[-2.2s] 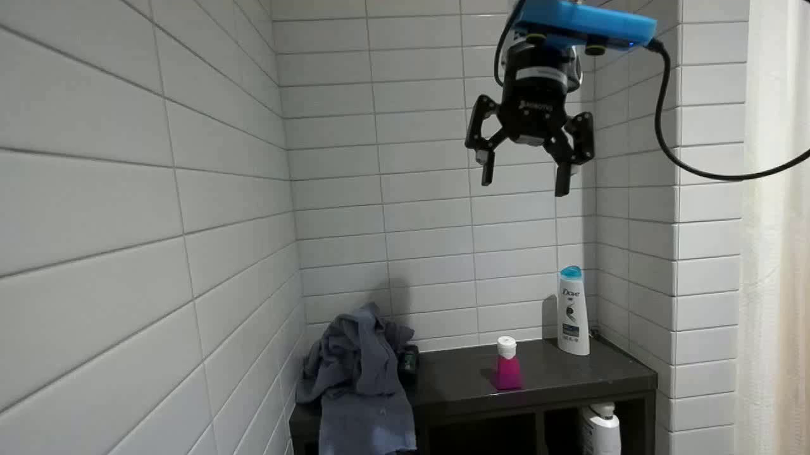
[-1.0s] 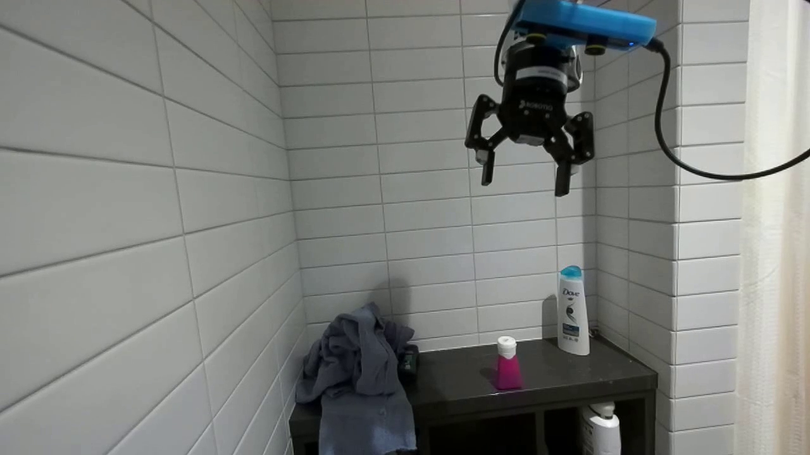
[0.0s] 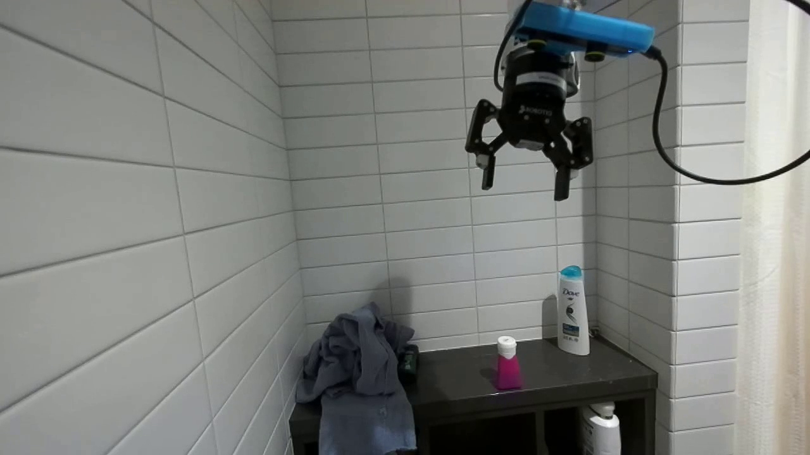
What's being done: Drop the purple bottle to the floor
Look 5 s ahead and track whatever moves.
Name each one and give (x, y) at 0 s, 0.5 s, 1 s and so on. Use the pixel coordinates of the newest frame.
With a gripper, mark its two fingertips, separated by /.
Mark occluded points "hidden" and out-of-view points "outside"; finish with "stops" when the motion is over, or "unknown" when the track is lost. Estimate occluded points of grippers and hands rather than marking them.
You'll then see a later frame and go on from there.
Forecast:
gripper: (558, 203)/(490, 193) (563, 232)/(500, 222) (552, 258)/(493, 247) (573, 273)/(515, 272) (594, 295)/(536, 308) (596, 302)/(543, 325) (558, 306)/(509, 328) (533, 299)/(487, 310) (511, 302)/(470, 308) (468, 322)/(432, 319) (471, 325)/(444, 318)

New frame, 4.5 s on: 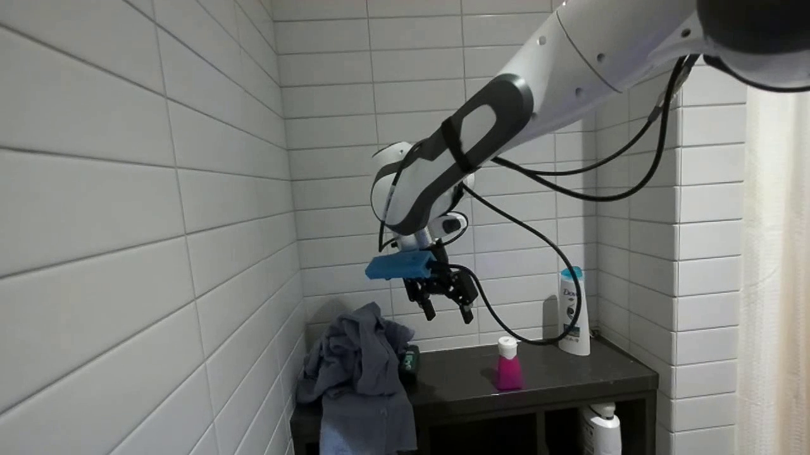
gripper: (470, 321)/(434, 319) (470, 325)/(443, 318) (469, 336)/(448, 328) (471, 358)/(454, 348) (481, 360)/(468, 350) (491, 352)/(478, 341) (497, 349)/(482, 339) (515, 349)/(500, 341) (509, 360)/(493, 351) (510, 357)/(494, 348) (513, 351)/(497, 343)

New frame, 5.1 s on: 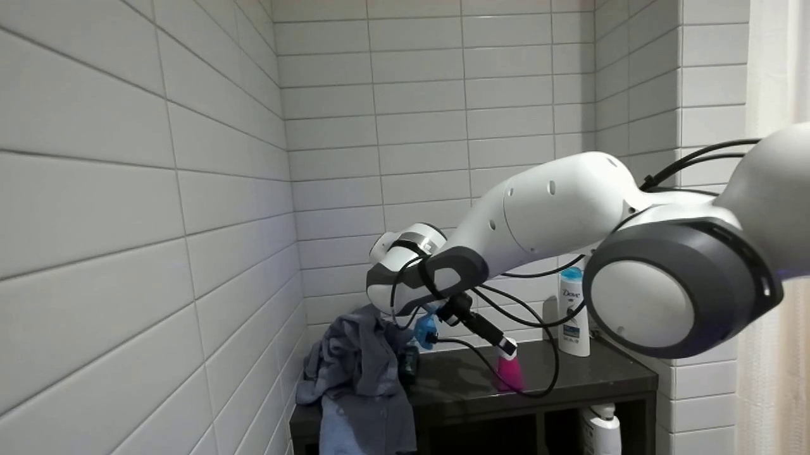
purple bottle with white cap: (508, 365) (508, 365) (508, 365) (508, 367) (504, 370) (487, 379) (471, 388) hidden hidden hidden hidden
gripper: (514, 351)/(498, 342) (521, 352)/(505, 344) (521, 355)/(504, 347) (523, 361)/(513, 357) (519, 360)/(510, 356) (498, 352)/(489, 348) (474, 354)/(464, 350) (467, 345)/(457, 342) (430, 338)/(420, 334) (392, 310)/(377, 303) (400, 284)/(374, 270)

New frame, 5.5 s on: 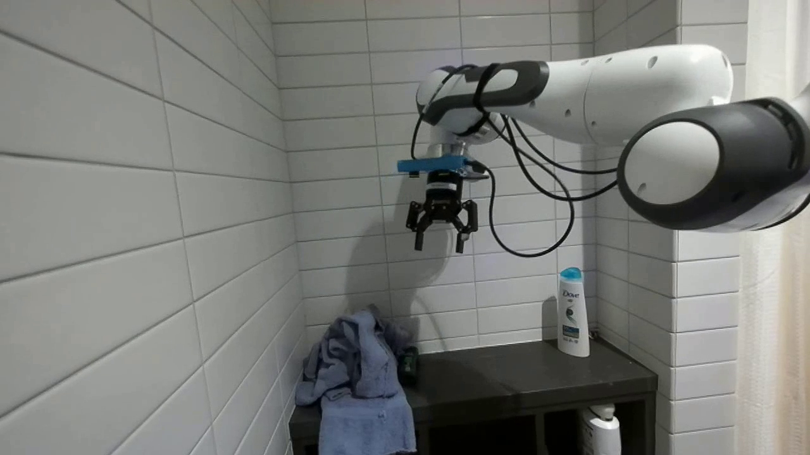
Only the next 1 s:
gripper: (457, 254)/(418, 251) (488, 211)/(440, 223) (499, 172)/(444, 187)

